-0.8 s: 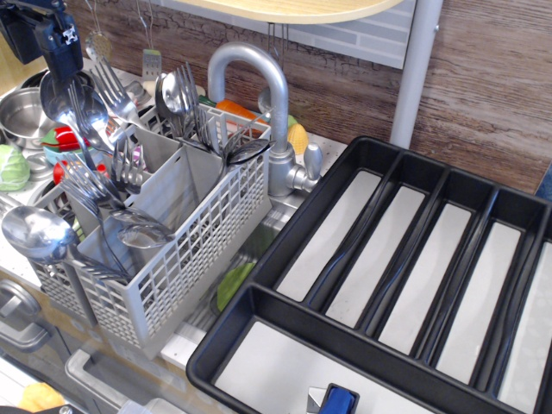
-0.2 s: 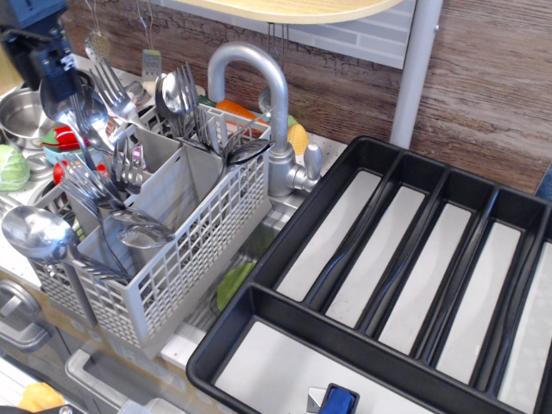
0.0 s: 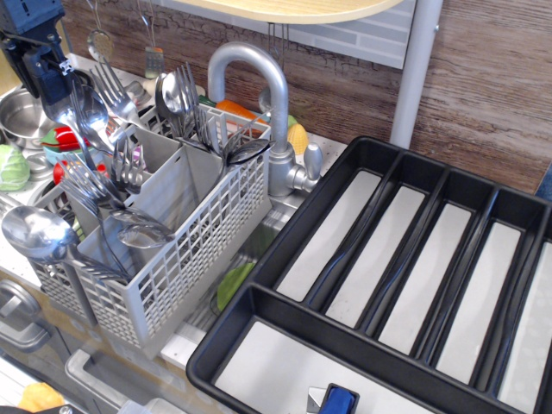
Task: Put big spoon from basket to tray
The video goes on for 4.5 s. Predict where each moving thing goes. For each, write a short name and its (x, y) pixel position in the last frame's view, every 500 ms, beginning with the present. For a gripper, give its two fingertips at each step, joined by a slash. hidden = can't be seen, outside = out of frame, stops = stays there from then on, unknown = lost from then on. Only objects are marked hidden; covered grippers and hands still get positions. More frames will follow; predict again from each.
big metal spoon: (83, 149) (85, 140) (74, 112) (76, 60) (196, 58) (285, 101) (354, 141) (384, 179) (378, 220) (365, 254)
robot gripper: (41, 97)/(54, 103) (44, 84)/(56, 87) (46, 76)/(57, 78) outside outside outside (304, 71)/(315, 73) (338, 128)/(350, 129) (339, 175)/(351, 176) (330, 215)/(343, 216)

